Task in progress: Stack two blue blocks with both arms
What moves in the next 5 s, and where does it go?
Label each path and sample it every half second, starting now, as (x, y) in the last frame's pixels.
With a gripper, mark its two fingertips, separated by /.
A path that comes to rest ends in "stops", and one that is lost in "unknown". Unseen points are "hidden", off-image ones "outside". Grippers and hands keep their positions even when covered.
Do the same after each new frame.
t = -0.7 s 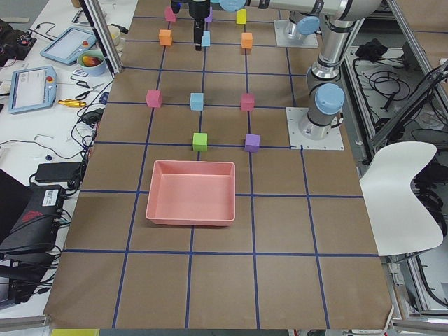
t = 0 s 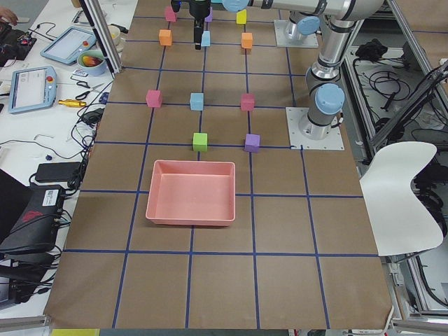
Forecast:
light blue block: (204, 39) (204, 39) (204, 39) (204, 39) (204, 39) (204, 39) (211, 49) (219, 62) (223, 67) stops
left gripper: (198, 50)/(199, 43) (198, 51)/(199, 44) (199, 51)/(200, 44) (201, 52)/(201, 45) (203, 52)/(203, 45) (203, 53)/(204, 46) (202, 53)/(203, 46) (202, 54)/(203, 47) (200, 62)/(200, 54) (196, 75)/(197, 68) (193, 89)/(193, 81)

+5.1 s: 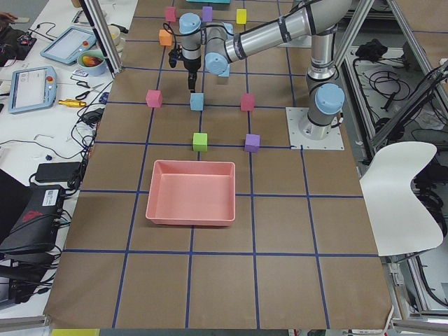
light blue block: (197, 102) (197, 102) (197, 102) (199, 92) (205, 78) (215, 63) (221, 57) stops
left gripper: (192, 92)/(193, 85) (193, 98)/(193, 90) (194, 104)/(194, 96) (197, 96)/(197, 88) (203, 82)/(203, 74) (214, 66)/(213, 59) (219, 60)/(219, 53) (221, 60)/(220, 53) (222, 61)/(221, 54) (219, 61)/(219, 53) (210, 57)/(211, 49)

